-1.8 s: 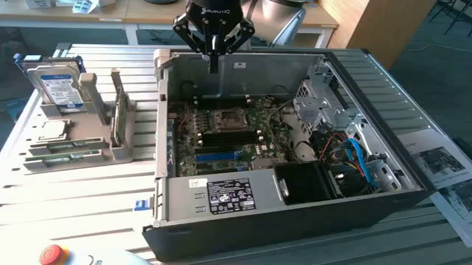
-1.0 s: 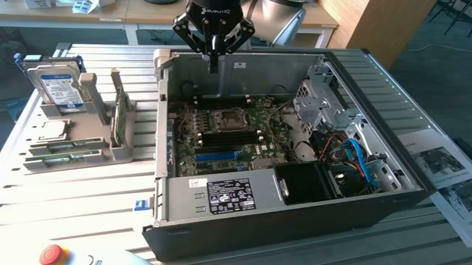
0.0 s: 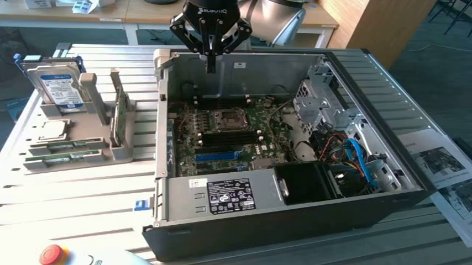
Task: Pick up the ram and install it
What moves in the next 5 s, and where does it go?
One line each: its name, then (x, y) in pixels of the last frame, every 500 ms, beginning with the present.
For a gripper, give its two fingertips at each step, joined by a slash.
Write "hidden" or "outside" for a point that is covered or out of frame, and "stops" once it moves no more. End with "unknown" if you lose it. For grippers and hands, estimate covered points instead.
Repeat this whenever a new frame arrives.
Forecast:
gripper: (209, 71)/(209, 71) (206, 71)/(206, 71) (203, 70)/(202, 70) (199, 70)/(199, 70) (195, 70)/(195, 70) (192, 70)/(192, 70) (188, 69)/(188, 69) (183, 68)/(183, 68) (178, 67)/(178, 67) (173, 67)/(173, 67) (167, 66)/(167, 66)

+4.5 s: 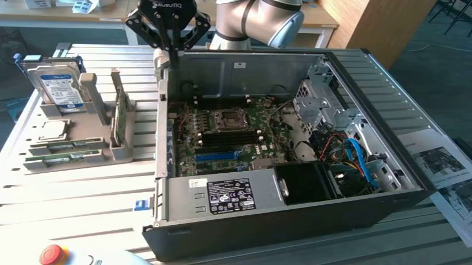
gripper: (173, 67)/(173, 67) (167, 66)/(167, 66) (162, 65)/(162, 65) (157, 65)/(157, 65) (152, 64)/(152, 64) (148, 63)/(147, 63) (143, 63)/(143, 63) (138, 62)/(137, 62) (133, 61)/(133, 61) (128, 60)/(128, 60) (123, 60)/(123, 60)

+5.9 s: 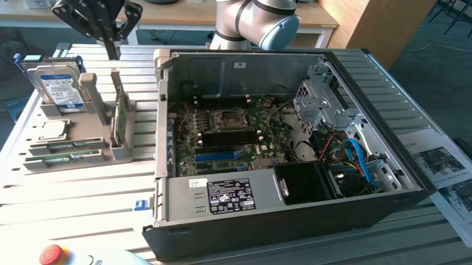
gripper: (114, 58)/(114, 58) (108, 56)/(108, 56) (101, 56)/(101, 56) (95, 55)/(95, 55) (88, 54)/(87, 54) (81, 53)/(81, 53) (74, 53)/(74, 53) (67, 52)/(67, 52) (60, 52)/(60, 52) (53, 51)/(53, 51) (47, 50)/(47, 50)

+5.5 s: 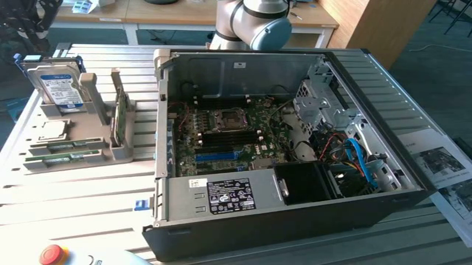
gripper: (45, 50)/(45, 50) (45, 50)/(44, 50) (45, 50)/(44, 50) (44, 51)/(44, 51) (42, 54)/(42, 54) (41, 56)/(41, 56) (40, 59)/(40, 59) (38, 61)/(38, 61) (37, 64)/(37, 64) stops

